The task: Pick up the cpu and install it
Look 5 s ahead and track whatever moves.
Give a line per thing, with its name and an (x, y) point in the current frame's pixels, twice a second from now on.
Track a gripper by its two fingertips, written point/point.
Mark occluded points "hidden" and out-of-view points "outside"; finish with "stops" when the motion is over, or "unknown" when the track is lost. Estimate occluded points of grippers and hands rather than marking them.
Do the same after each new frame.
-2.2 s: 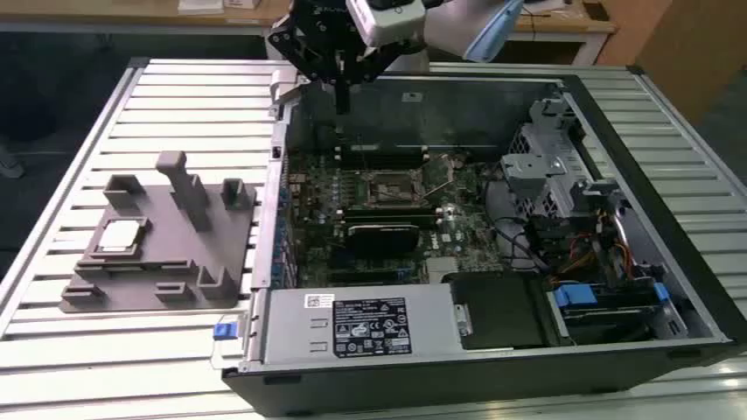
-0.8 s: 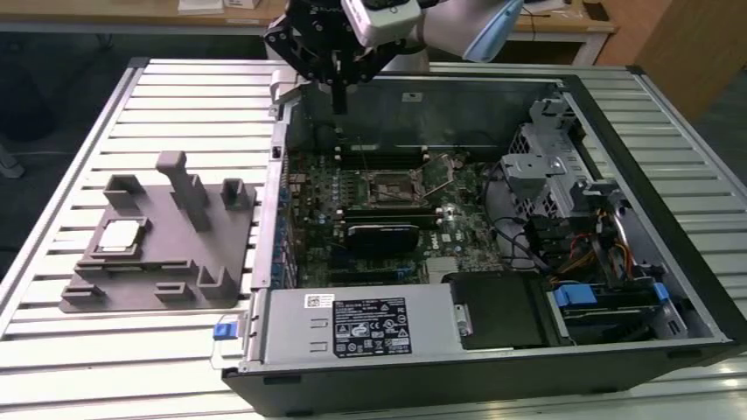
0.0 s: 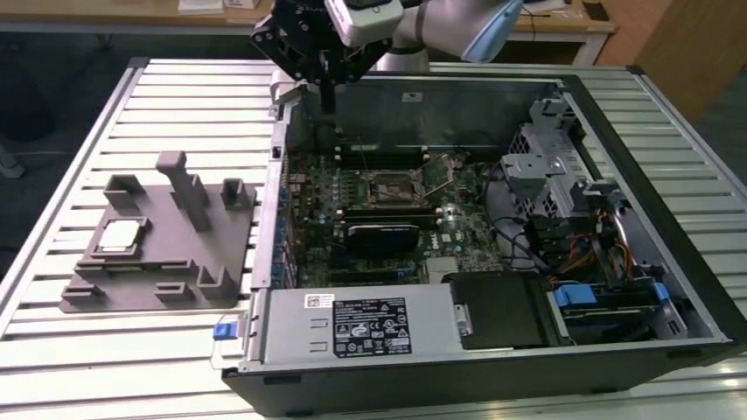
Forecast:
gripper: (332, 116)/(332, 116) (323, 116)/(322, 116) (313, 116)/(312, 116) (302, 115)/(302, 115) (292, 115)/(292, 115) (282, 115)/(281, 115) (271, 115)/(271, 115) (261, 115)/(260, 115) (249, 115)/(249, 115) (237, 115)/(236, 115) (225, 115)/(224, 115)

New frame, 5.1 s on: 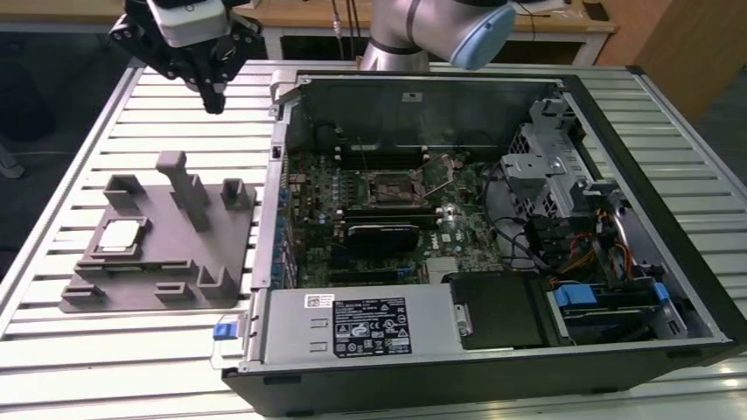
gripper: (222, 115)/(222, 115) (210, 115)/(209, 115) (199, 115)/(199, 115) (189, 116)/(188, 116) (179, 117)/(179, 117) (169, 118)/(168, 118) (159, 119)/(158, 119) (148, 120)/(147, 120) (136, 121)/(136, 121) (124, 122)/(124, 122) (113, 123)/(112, 123)

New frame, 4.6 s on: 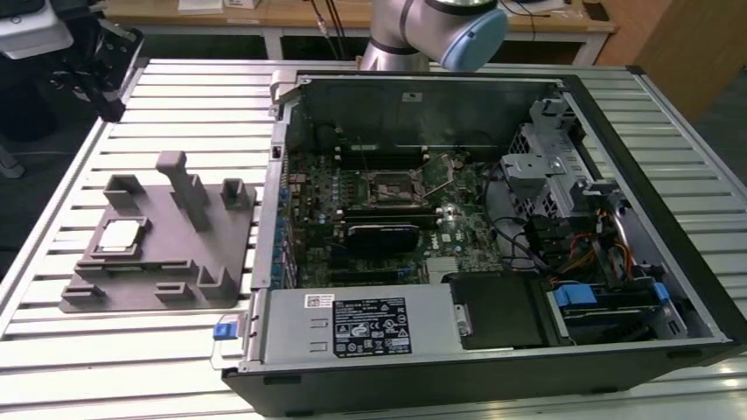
gripper: (122, 122)/(122, 122) (111, 123)/(110, 123) (101, 124)/(100, 124) (98, 129)/(98, 129) (99, 135)/(98, 135) (100, 141)/(100, 141) (102, 147)/(101, 147) (103, 153)/(102, 153) (105, 158)/(104, 158) (107, 164)/(107, 164) (110, 169)/(109, 169)

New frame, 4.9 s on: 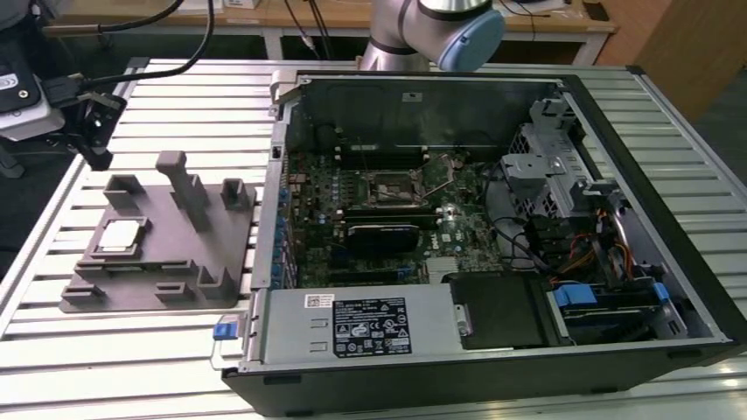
gripper: (109, 168)/(109, 168) (111, 172)/(111, 172) (111, 172)/(111, 172) (111, 173)/(111, 173) (111, 174)/(111, 174) (112, 179)/(112, 179) (115, 184)/(115, 184) (118, 188)/(117, 188) (120, 193)/(120, 193) (122, 197)/(122, 197) (124, 200)/(124, 200)

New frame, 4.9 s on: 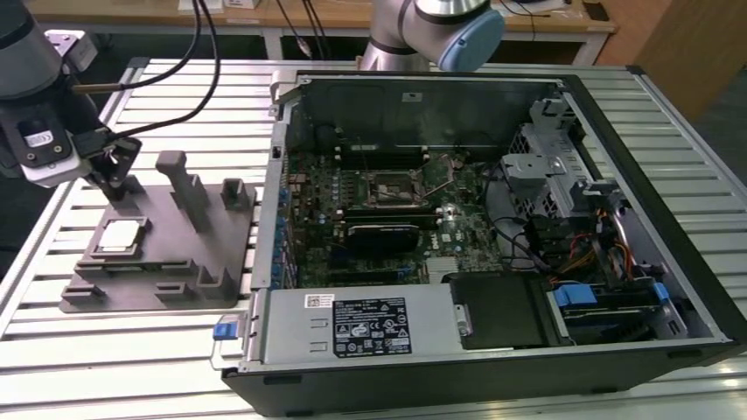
gripper: (124, 199)/(123, 199) (126, 202)/(125, 202) (127, 204)/(127, 204) (129, 207)/(128, 207) (128, 208)/(127, 208) (128, 208)/(127, 208) (126, 209)/(126, 209) (123, 210)/(122, 210) (119, 211)/(119, 211) stops

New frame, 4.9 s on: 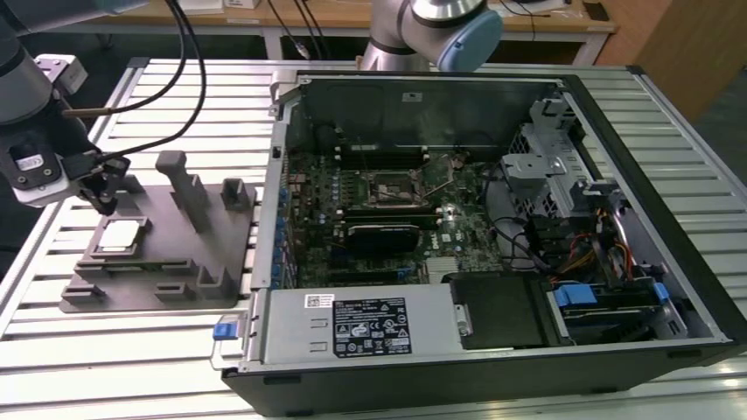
gripper: (114, 213)/(114, 213) (113, 215)/(112, 215) (112, 218)/(112, 218) (113, 224)/(112, 224) (114, 227)/(113, 227) (118, 229)/(118, 229) (121, 231)/(120, 231) (122, 233)/(121, 233) (122, 233)/(121, 233) (124, 233)/(119, 233) (132, 233)/(111, 233)

